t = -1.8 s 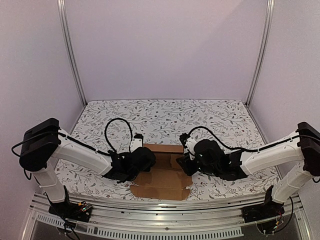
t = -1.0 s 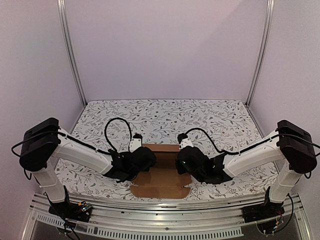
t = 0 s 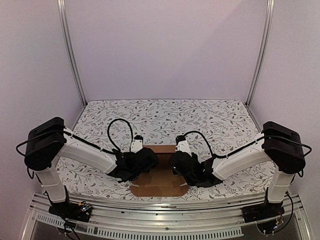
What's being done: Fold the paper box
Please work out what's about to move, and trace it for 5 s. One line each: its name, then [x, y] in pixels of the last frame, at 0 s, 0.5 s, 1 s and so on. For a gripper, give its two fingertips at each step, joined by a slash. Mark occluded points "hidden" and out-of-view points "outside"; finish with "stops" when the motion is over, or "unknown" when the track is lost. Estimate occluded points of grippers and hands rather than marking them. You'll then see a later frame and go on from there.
brown cardboard box: [159, 169] [157, 169] [157, 170] [163, 177] [161, 182] [160, 183] [159, 184] [159, 184] [158, 182] [157, 180] [157, 180]
robot's left gripper: [139, 157]/[143, 158] [136, 158]/[150, 160] [129, 159]/[146, 163] [133, 151]/[145, 155] [158, 149]/[158, 149] [162, 152]/[162, 152] stops
robot's right gripper: [177, 156]/[178, 155] [175, 152]/[176, 152] [173, 151]/[174, 151] [171, 154]/[172, 153] [166, 156]/[166, 156] [164, 157]/[164, 157] [161, 159]/[164, 156] [161, 159]/[164, 157] [159, 156]/[161, 155] [160, 155]/[160, 155] [158, 157]/[160, 155]

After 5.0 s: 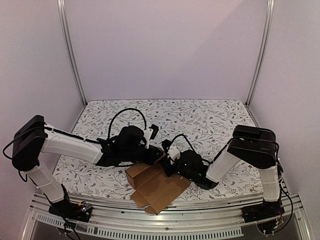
brown cardboard box: [157, 179] [156, 179] [155, 179] [155, 179] [154, 179] [153, 179] [153, 179] [152, 178] [152, 172] [152, 165] [172, 156]
robot's left gripper: [162, 153]/[162, 153] [161, 153]/[161, 153] [161, 153]/[161, 153] [161, 152]/[161, 152] [160, 152]/[161, 152] [145, 145]/[155, 148] [132, 151]/[145, 156] [126, 149]/[140, 154] [123, 148]/[137, 153] [114, 142]/[129, 147] [111, 135]/[126, 140]
robot's right gripper: [158, 157]/[161, 155] [160, 156]/[160, 155] [158, 160]/[164, 155] [166, 161]/[175, 153] [179, 170]/[190, 164] [185, 178]/[197, 174] [185, 180]/[195, 178] [181, 179]/[186, 178] [182, 179]/[182, 179] [182, 162]/[182, 162] [199, 141]/[199, 141]

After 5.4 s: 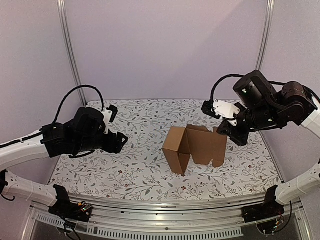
brown cardboard box: [192, 146] [191, 141] [188, 143] [188, 147] [188, 147] [186, 146] [179, 142] [172, 138] [170, 137] stops
robot's left gripper: [112, 134]/[127, 140] [113, 135]/[128, 140] [113, 134]/[128, 139] [114, 134]/[129, 139] [114, 134]/[129, 139] [116, 135]/[131, 140] [120, 137]/[134, 142] [129, 133]/[143, 138] [141, 127]/[150, 130] [137, 121]/[146, 123] [133, 134]/[142, 135]
robot's right gripper: [218, 132]/[218, 132] [211, 122]/[211, 122] [201, 125]/[201, 125] [198, 130]/[198, 127] [193, 134]/[193, 124] [192, 131]/[191, 117] [186, 119]/[189, 104] [200, 128]/[214, 112] [209, 147]/[224, 138] [194, 149]/[208, 143] [188, 147]/[195, 143]

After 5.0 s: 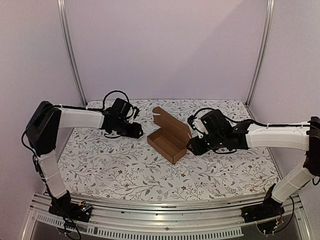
brown cardboard box: [170, 137] [170, 137] [169, 143] [166, 158] [167, 164] [165, 171] [164, 171] [163, 170] [162, 170] [158, 166] [158, 161]
robot's left gripper: [134, 133]/[142, 134] [132, 135]/[140, 136] [132, 135]/[142, 136] [129, 144]/[139, 148] [120, 153]/[131, 159] [127, 149]/[136, 156] [130, 156]/[136, 163] [134, 158]/[138, 162] [136, 158]/[137, 160] [134, 157]/[134, 157] [135, 154]/[135, 154]
robot's right gripper: [188, 146]/[196, 142] [190, 144]/[191, 143] [190, 147]/[190, 147] [194, 158]/[194, 158] [197, 167]/[197, 167] [197, 168]/[197, 168] [196, 168]/[196, 168] [195, 168]/[195, 167] [194, 166]/[194, 166] [187, 166]/[187, 166] [181, 161]/[181, 161]

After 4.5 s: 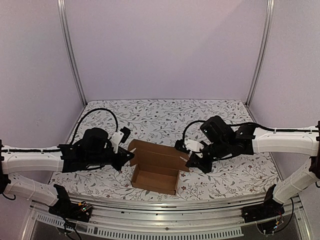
brown cardboard box: [158, 166] [158, 161] [159, 161] [159, 163] [160, 164] [160, 164] [161, 166] [163, 168] [164, 169] stops
robot's left gripper: [134, 156]/[134, 156] [135, 154]/[135, 154] [137, 155]/[137, 155] [140, 157]/[140, 157] [141, 156]/[141, 156] [142, 158]/[142, 158] [144, 164]/[144, 164] stops
robot's right gripper: [187, 166]/[187, 166] [181, 160]/[181, 160] [178, 159]/[178, 159] [180, 164]/[180, 164] [180, 166]/[180, 166] [181, 168]/[181, 168] [179, 169]/[184, 165] [184, 161]/[191, 156] [189, 168]/[190, 168] [191, 176]/[191, 176] [183, 176]/[183, 176]

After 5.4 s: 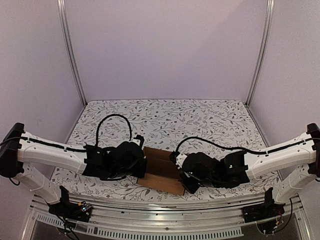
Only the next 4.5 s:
brown cardboard box: [163, 170] [165, 170] [165, 170] [165, 169] [165, 171] [167, 173] [167, 178] [166, 185] [165, 193] [163, 196]
robot's left gripper: [145, 165]/[145, 165] [145, 165]/[145, 165] [145, 165]/[145, 165] [144, 164]/[144, 164] [145, 165]/[145, 165] [145, 168]/[145, 168] [144, 172]/[144, 172] [143, 179]/[143, 179] [136, 182]/[142, 185] [128, 187]/[135, 191]
robot's right gripper: [181, 176]/[181, 176] [178, 176]/[178, 176] [171, 192]/[171, 192] [171, 184]/[171, 184] [173, 146]/[173, 146] [169, 145]/[169, 145] [164, 155]/[164, 155] [164, 166]/[164, 166] [166, 179]/[166, 179] [166, 182]/[166, 182]

